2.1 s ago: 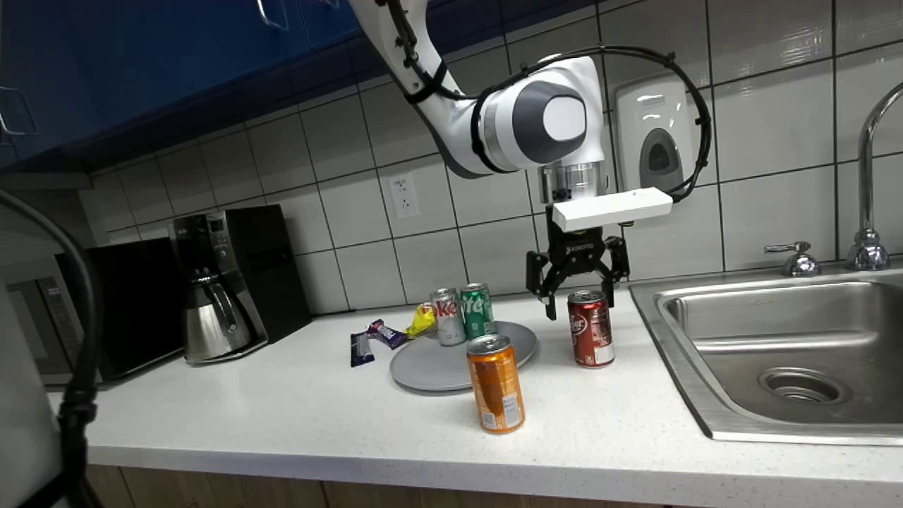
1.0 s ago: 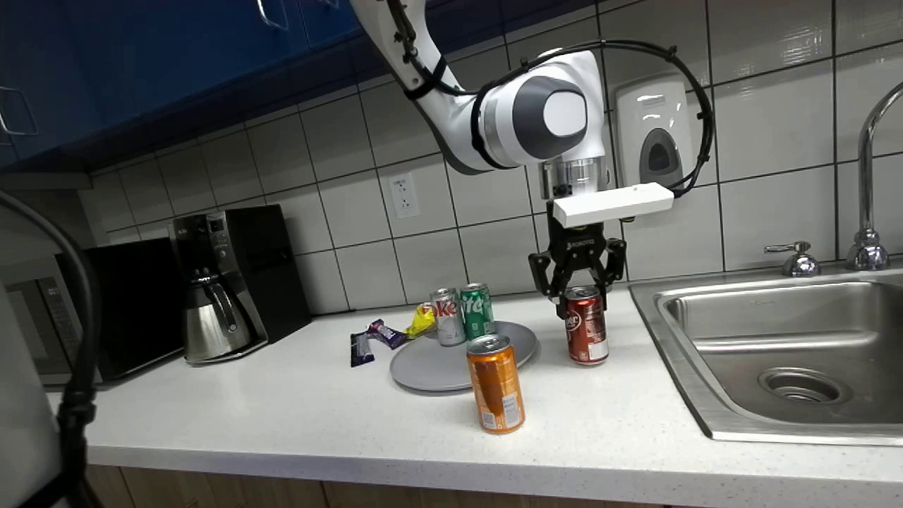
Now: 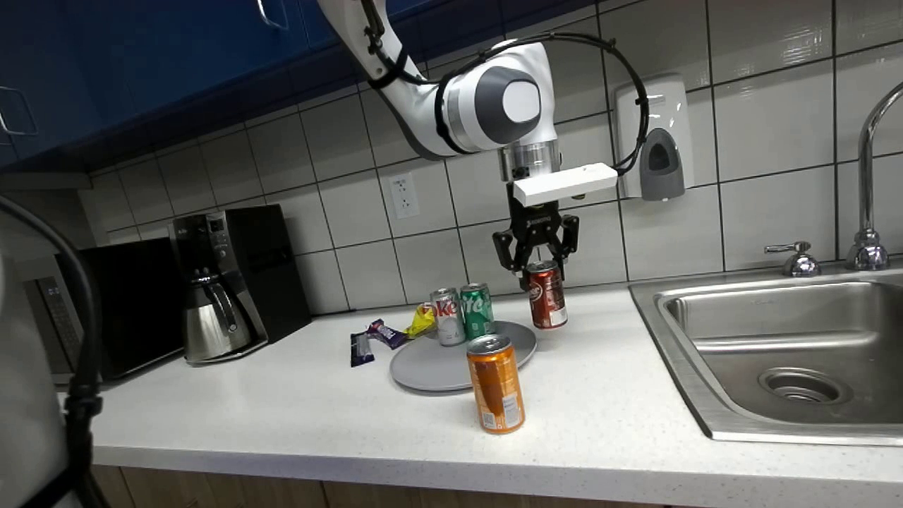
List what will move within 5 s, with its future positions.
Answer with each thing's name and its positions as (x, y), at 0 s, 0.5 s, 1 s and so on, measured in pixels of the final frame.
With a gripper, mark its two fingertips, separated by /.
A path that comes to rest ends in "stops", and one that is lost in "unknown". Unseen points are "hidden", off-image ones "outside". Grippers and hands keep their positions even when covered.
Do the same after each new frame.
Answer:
red Dr Pepper can: (546, 295) (521, 291) (505, 299) (501, 307) (498, 313) stops
gripper: (558, 281)/(528, 291) (531, 277)/(503, 287) (516, 286)/(489, 295) (511, 294)/(485, 303) (509, 298)/(482, 307) (513, 293)/(473, 306) (513, 290)/(474, 303) (511, 286)/(472, 299) (508, 286)/(466, 299) stops

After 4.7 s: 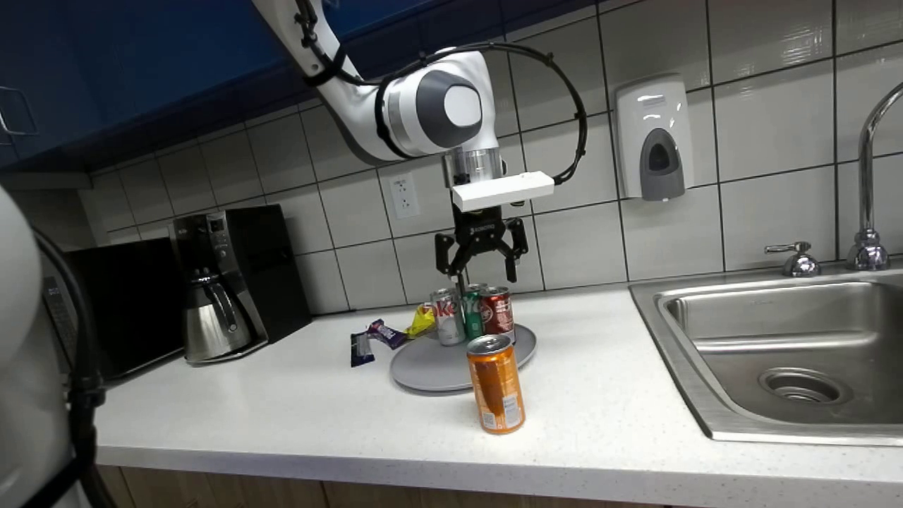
gripper: (510, 282)/(464, 296) (508, 283)/(460, 298) (509, 292)/(457, 306) (513, 301)/(460, 316) (514, 309)/(460, 325) (512, 320)/(458, 336) (510, 329)/(455, 344) (509, 334)/(453, 348) (506, 337)/(450, 351) stops

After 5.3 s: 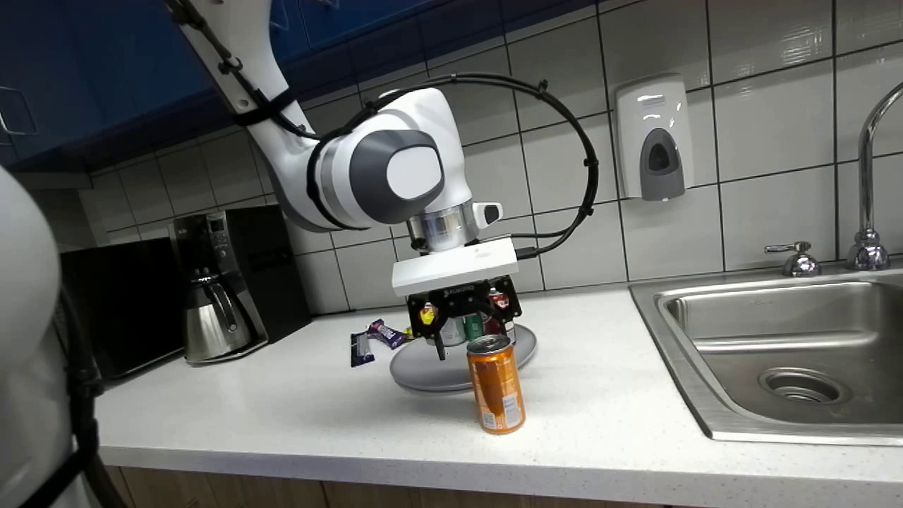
gripper: (502, 343)/(445, 357) (502, 343)/(444, 357) (502, 343)/(444, 357) (504, 343)/(447, 357) (517, 339)/(459, 353) (515, 344)/(456, 358) (520, 349)/(458, 361) (534, 345)/(470, 357) stops

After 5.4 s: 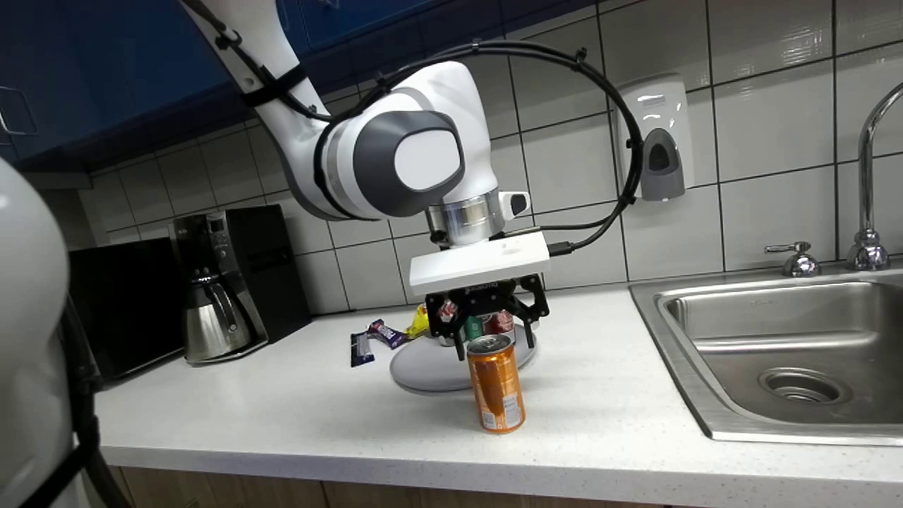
gripper: (527, 344)/(464, 358) (518, 343)/(457, 357) (517, 343)/(456, 357) (517, 345)/(456, 359) (518, 346)/(456, 360) (518, 344)/(457, 358) (516, 328)/(456, 342) (506, 322)/(445, 334) (510, 320)/(446, 331) (515, 327)/(448, 337) (515, 333)/(447, 342)

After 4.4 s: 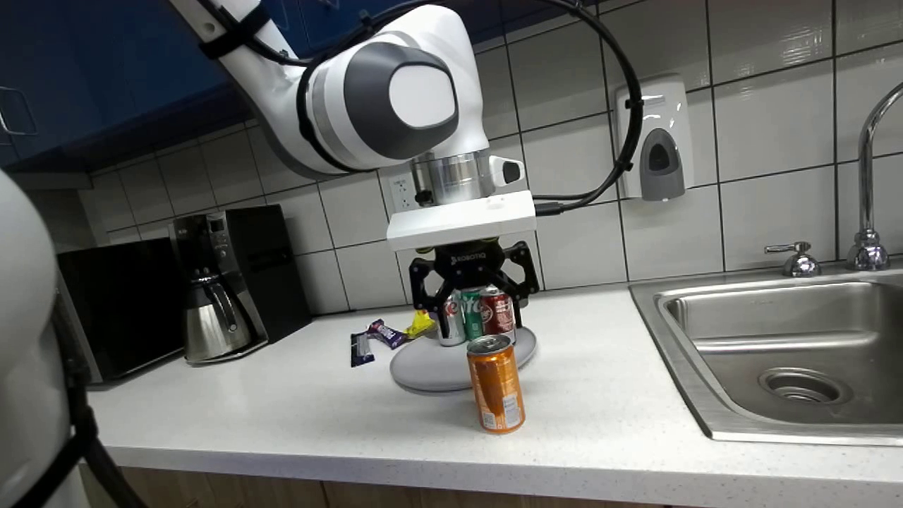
orange soda can: (497, 384) (497, 384) (497, 384) (497, 384) (497, 384) (497, 384) (497, 384) (498, 384) (498, 380) (499, 366) (497, 345)
gripper: (516, 325)/(449, 336) (514, 332)/(446, 341) (519, 338)/(450, 346) (519, 347)/(449, 354) (521, 356)/(450, 363) (522, 365)/(451, 371) (525, 367)/(453, 374) (529, 368)/(458, 376) (520, 375)/(473, 380) (522, 365)/(476, 372) (518, 336)/(473, 344)

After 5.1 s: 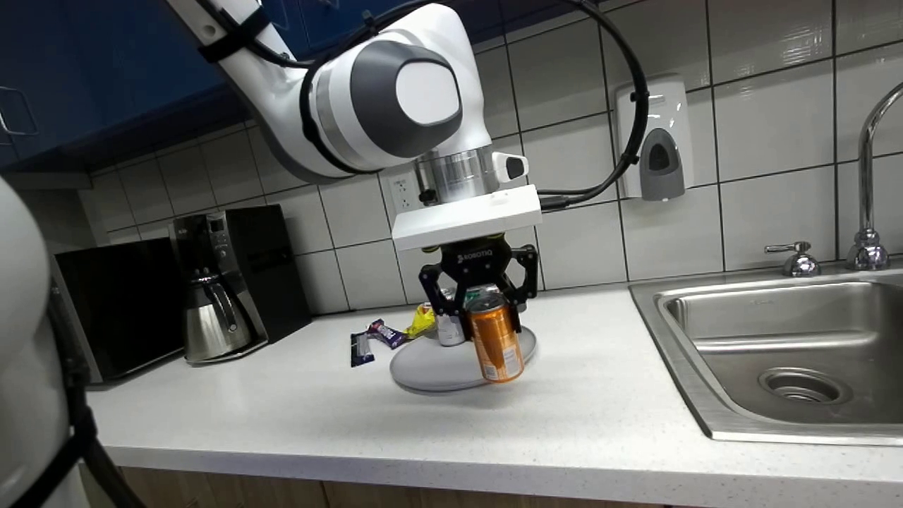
orange soda can: (495, 337) (482, 328) (473, 317) (475, 321) (477, 324) (481, 333) stops
gripper: (515, 330)/(471, 339) (501, 320)/(459, 330) (490, 309)/(450, 320) (491, 310)/(453, 321) (493, 316)/(457, 326) (496, 323)/(461, 333) (504, 320)/(459, 333) (512, 309)/(460, 324) (512, 297)/(459, 313) (499, 294)/(443, 310) (483, 291)/(424, 308)

